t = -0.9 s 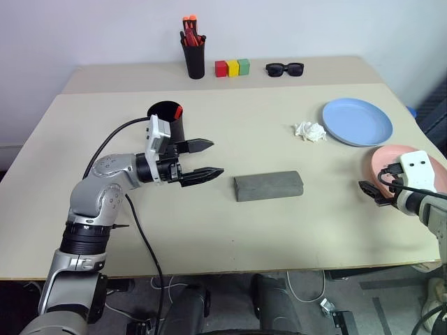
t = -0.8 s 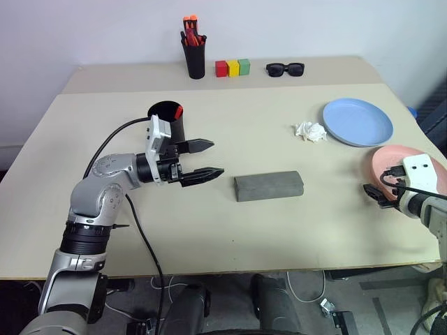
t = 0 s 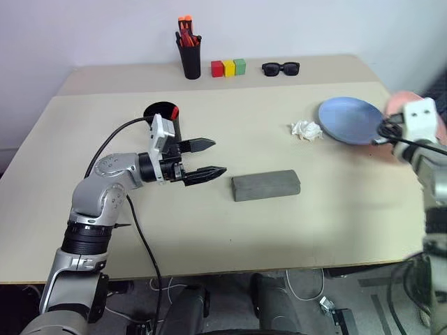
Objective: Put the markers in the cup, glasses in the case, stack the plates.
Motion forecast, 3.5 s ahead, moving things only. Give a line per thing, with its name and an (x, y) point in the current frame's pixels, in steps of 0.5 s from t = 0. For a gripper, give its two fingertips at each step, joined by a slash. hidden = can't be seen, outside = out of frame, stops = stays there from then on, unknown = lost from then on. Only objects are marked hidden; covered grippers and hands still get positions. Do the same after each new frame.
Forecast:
pink plate: (416, 122) (364, 121) (360, 120) stops
crumpled white tissue: (307, 131) (305, 129) (305, 129) (304, 129) (315, 126) (338, 116) (340, 109) (337, 106)
left gripper: (216, 142)/(227, 169) (211, 147)/(223, 173) (210, 146)/(223, 172) (210, 146)/(223, 172) (210, 145)/(223, 171) (208, 145)/(221, 170) (194, 146)/(208, 171) (184, 153)/(199, 179)
right gripper: (381, 130)/(386, 126) (329, 127)/(333, 123) (302, 119)/(321, 110) (295, 129)/(308, 120) (310, 129)/(316, 121) (334, 126)/(338, 114) (293, 148)/(302, 124) (271, 171)/(278, 137)

